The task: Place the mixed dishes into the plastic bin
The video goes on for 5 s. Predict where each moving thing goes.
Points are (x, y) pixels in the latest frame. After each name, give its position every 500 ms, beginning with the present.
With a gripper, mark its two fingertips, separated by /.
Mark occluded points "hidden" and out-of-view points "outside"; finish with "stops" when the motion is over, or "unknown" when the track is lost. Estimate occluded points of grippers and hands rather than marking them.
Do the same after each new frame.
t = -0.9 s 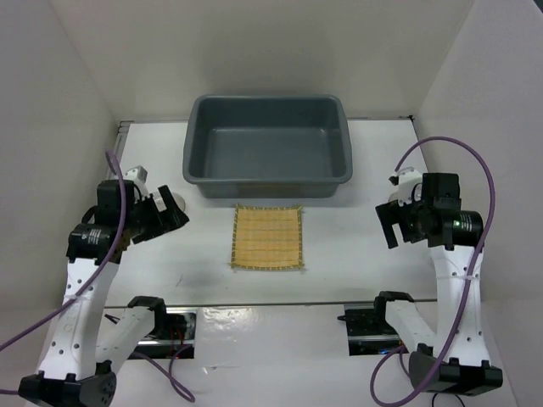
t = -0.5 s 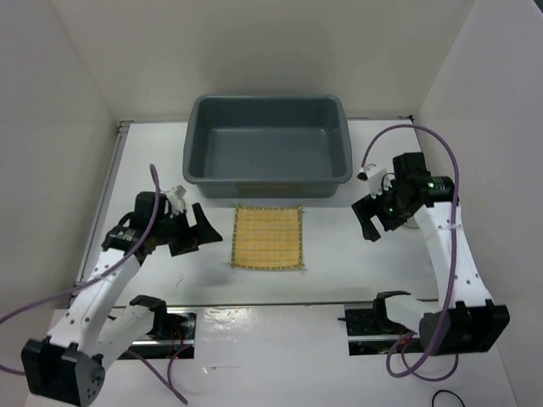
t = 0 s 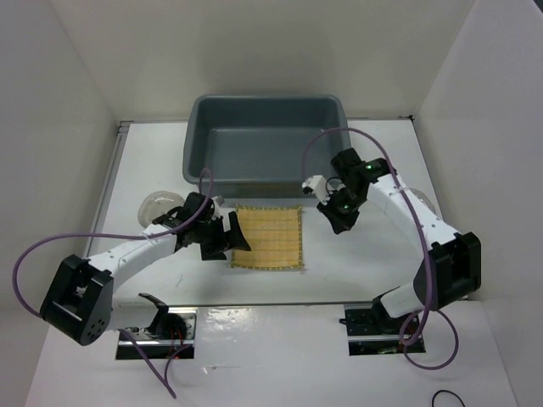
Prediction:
yellow woven bamboo mat: (267, 237) (267, 237) (268, 237) (274, 234) (282, 236) (281, 248) (265, 272) (265, 240) (265, 161) (266, 130) (280, 139)
robot's left gripper: (227, 257)/(250, 249) (226, 262)/(249, 253) (230, 258)/(252, 249) (245, 250)/(263, 241) (256, 257)/(260, 255) (251, 250)/(253, 250) (236, 249)/(238, 248) (234, 216)/(235, 215) (229, 143)/(230, 140) (233, 118)/(233, 116) (251, 134)/(252, 132)
robot's right gripper: (335, 233)/(335, 233) (299, 232)/(299, 232) (298, 235)/(298, 235) (297, 233)/(297, 233) (297, 232)/(297, 232) (306, 221)/(306, 221) (334, 200)/(334, 200) (360, 195)/(360, 195) (375, 204)/(375, 204) (378, 214)/(378, 214) (377, 213)/(377, 213)

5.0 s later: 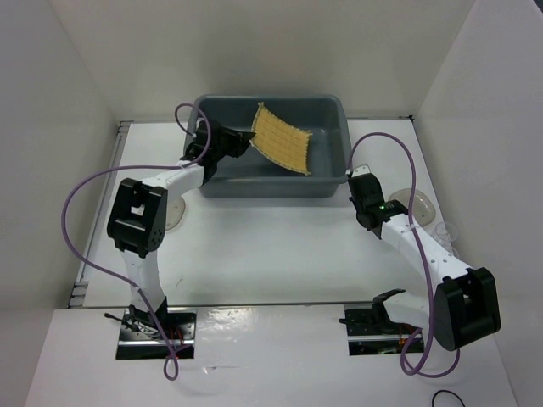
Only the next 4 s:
yellow woven bamboo mat: (281, 140) (284, 151) (287, 162) stops
small clear plate: (161, 211) (161, 211) (161, 211) (161, 211) (161, 211) (161, 211) (160, 209) (147, 183) (126, 107)
robot's left gripper: (253, 136)/(253, 133) (256, 150)/(257, 148) (254, 180)/(261, 165) (221, 169)/(240, 150) (127, 210)/(134, 180) (145, 241)/(145, 213) (156, 232)/(156, 219) (137, 203)/(137, 203) (162, 111)/(162, 111)

